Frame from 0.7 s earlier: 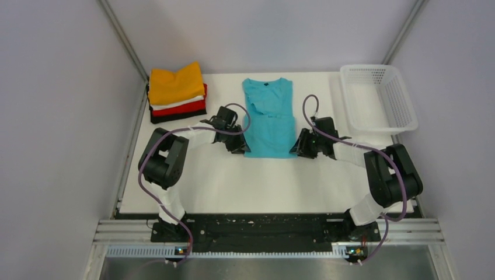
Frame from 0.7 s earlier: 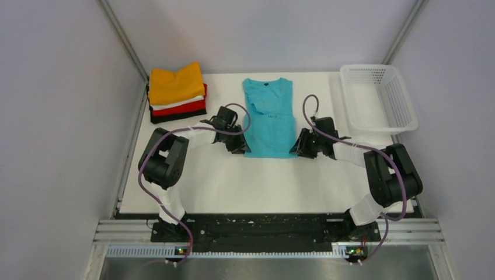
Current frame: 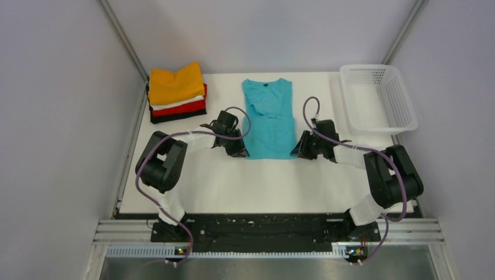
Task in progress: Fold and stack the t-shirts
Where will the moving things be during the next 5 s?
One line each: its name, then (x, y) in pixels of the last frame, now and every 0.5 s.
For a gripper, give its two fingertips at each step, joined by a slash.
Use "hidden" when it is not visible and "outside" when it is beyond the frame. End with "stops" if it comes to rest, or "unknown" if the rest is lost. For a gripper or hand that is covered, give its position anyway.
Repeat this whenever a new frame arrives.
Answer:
turquoise t-shirt: (269, 120) (270, 144) (270, 151) (269, 143) (270, 139) (271, 136) (271, 136) (272, 136) (271, 136) (247, 120) (230, 102)
robot's left gripper: (248, 156)/(249, 156) (243, 180)/(243, 180) (243, 170)/(243, 170) (244, 124)/(244, 124) (247, 110)/(247, 110) (237, 103)/(254, 96) (234, 122)/(252, 117) (241, 129)/(258, 125) (255, 128)/(255, 128) (233, 108)/(234, 108) (220, 90)/(220, 90)
robot's right gripper: (291, 153)/(295, 155) (299, 180)/(299, 180) (300, 177)/(300, 177) (293, 136)/(293, 136) (297, 125)/(297, 125) (295, 106)/(310, 113) (306, 119)/(324, 126) (310, 125)/(330, 131) (312, 125)/(332, 131) (315, 125)/(335, 130) (317, 124)/(339, 129)

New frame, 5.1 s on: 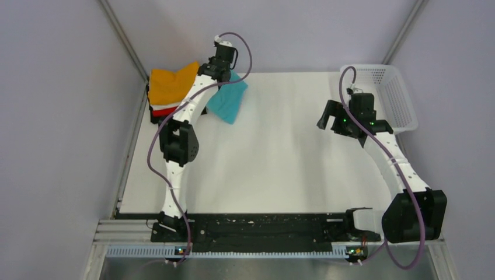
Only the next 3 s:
turquoise t-shirt: (227, 97) (210, 76) (203, 64) (188, 65) (178, 77) (176, 80) (176, 81)
robot's left gripper: (215, 79)/(215, 79) (206, 60)/(206, 60) (197, 49)/(197, 49) (177, 50)/(177, 50) (165, 63)/(165, 63) (147, 77)/(160, 72) (146, 73)/(165, 64)
robot's right gripper: (319, 124)/(340, 129) (321, 123)/(342, 129) (321, 124)/(343, 130) (321, 126)/(343, 132) (322, 131)/(343, 137) stops

